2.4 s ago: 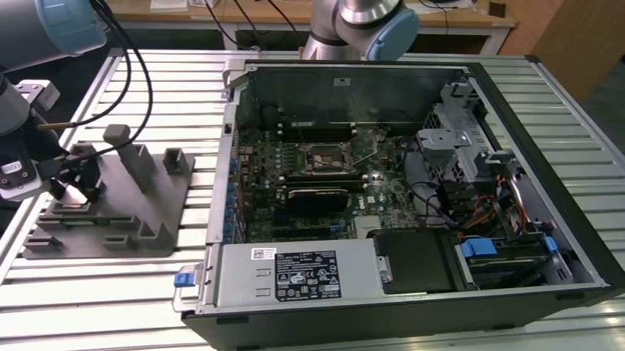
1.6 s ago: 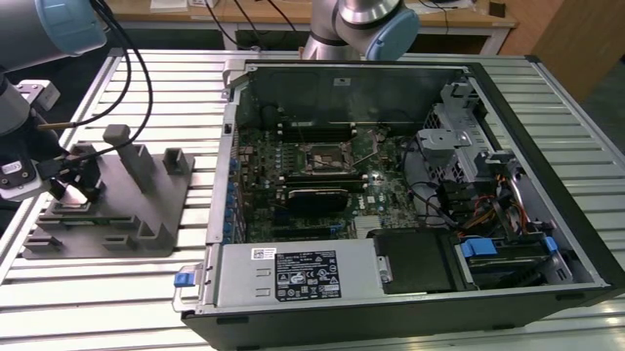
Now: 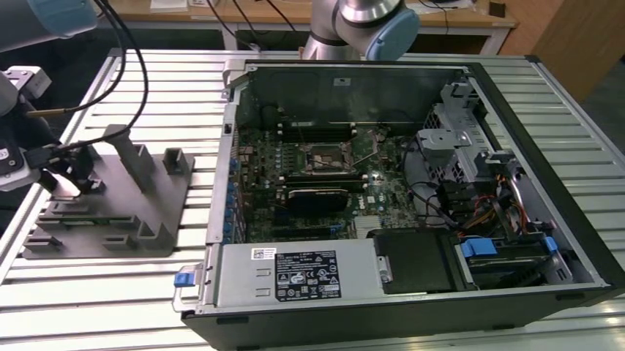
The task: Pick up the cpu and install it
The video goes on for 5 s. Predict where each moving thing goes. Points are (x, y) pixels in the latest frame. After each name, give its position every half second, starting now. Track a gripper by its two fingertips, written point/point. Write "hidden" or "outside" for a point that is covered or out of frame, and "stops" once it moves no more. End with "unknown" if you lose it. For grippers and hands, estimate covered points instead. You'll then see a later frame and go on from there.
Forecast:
square silver CPU: (66, 189) (63, 185) (60, 181) (57, 178) (54, 175) (51, 172) (47, 169) (44, 166) (40, 162) (37, 158) (33, 154)
gripper: (87, 188)/(60, 188) (84, 185)/(56, 185) (82, 182)/(53, 181) (79, 179)/(50, 178) (76, 176)/(47, 175) (74, 173)/(45, 172) (71, 169)/(41, 169) (68, 165)/(38, 164) (65, 161)/(34, 161) (61, 157)/(31, 157) (59, 154)/(27, 154)

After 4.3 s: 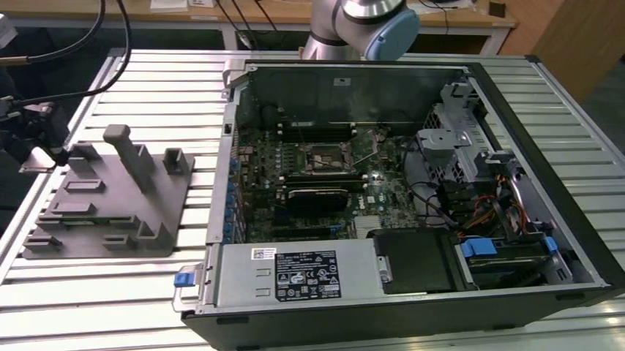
square silver CPU: (38, 160) (34, 156) (30, 152) (26, 148) (23, 144) (19, 139) (15, 134) (10, 128) (5, 121) (0, 115) (0, 111)
gripper: (63, 159)/(32, 159) (60, 155)/(29, 155) (57, 152)/(26, 152) (54, 148)/(22, 148) (51, 144)/(18, 144) (48, 141)/(15, 140) (44, 136)/(10, 135) (39, 130)/(5, 130) (34, 123)/outside (28, 116)/outside (21, 108)/outside

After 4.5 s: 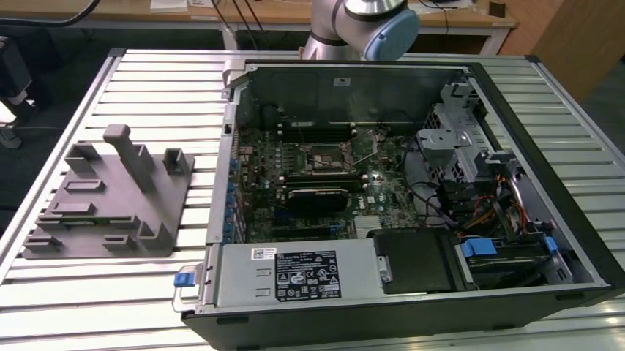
square silver CPU: (0, 115) (0, 111) (0, 108) (0, 104) (0, 100) (3, 100) (6, 100) (9, 100) (16, 100) (23, 100) (29, 99)
gripper: (28, 116)/outside (21, 108)/outside (16, 102)/outside (16, 102)/outside (18, 102)/outside (22, 102)/outside (32, 102)/outside (39, 102)/(2, 101) (46, 101)/(9, 101) (52, 101)/(15, 101) (58, 101)/(21, 101)

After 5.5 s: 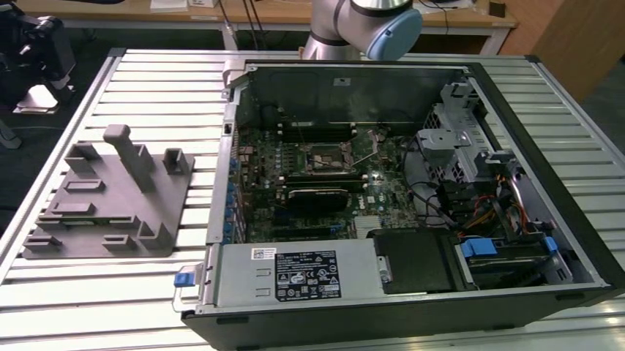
square silver CPU: (36, 99) (42, 99) (49, 99) (55, 98) (61, 98) (65, 98) (72, 98) (78, 98) (85, 98) (91, 98) (97, 97)
gripper: (66, 101)/(29, 100) (72, 101)/(35, 100) (77, 101)/(41, 100) (83, 101)/(47, 100) (89, 101)/(52, 100) (94, 100)/(58, 100) (99, 100)/(63, 100) (105, 100)/(69, 99) (111, 100)/(75, 99) (117, 100)/(81, 99) (122, 99)/(86, 99)

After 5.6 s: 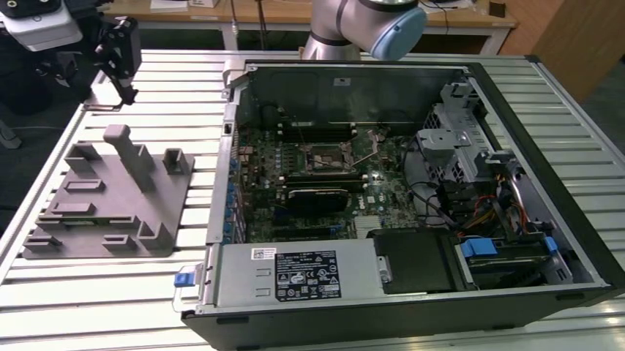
square silver CPU: (104, 97) (109, 96) (114, 96) (119, 96) (124, 96) (129, 96) (134, 95) (138, 95) (142, 95) (146, 95) (150, 94)
gripper: (128, 99)/(92, 99) (133, 99)/(97, 98) (138, 99)/(102, 98) (143, 99)/(107, 98) (148, 98)/(112, 98) (152, 98)/(117, 98) (157, 98)/(121, 97) (161, 98)/(126, 97) (165, 97)/(130, 97) (169, 97)/(134, 96) (173, 97)/(138, 96)

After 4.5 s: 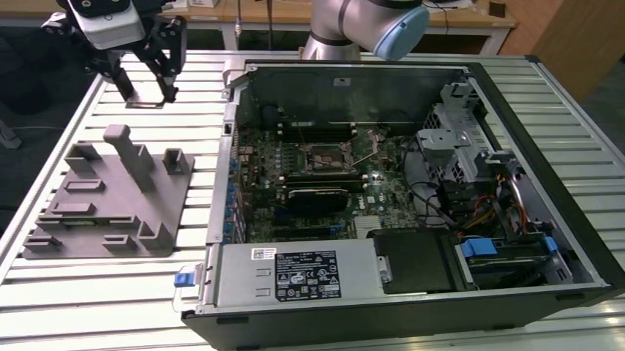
square silver CPU: (146, 95) (150, 94) (154, 94) (158, 94) (162, 94) (167, 94) (171, 94) (177, 93) (183, 93) (189, 93) (196, 93)
gripper: (169, 97)/(134, 96) (173, 97)/(138, 96) (177, 97)/(141, 96) (180, 96)/(145, 96) (184, 96)/(149, 96) (188, 96)/(153, 95) (193, 96)/(158, 95) (199, 96)/(164, 95) (205, 95)/(170, 95) (211, 95)/(176, 94) (217, 95)/(182, 94)

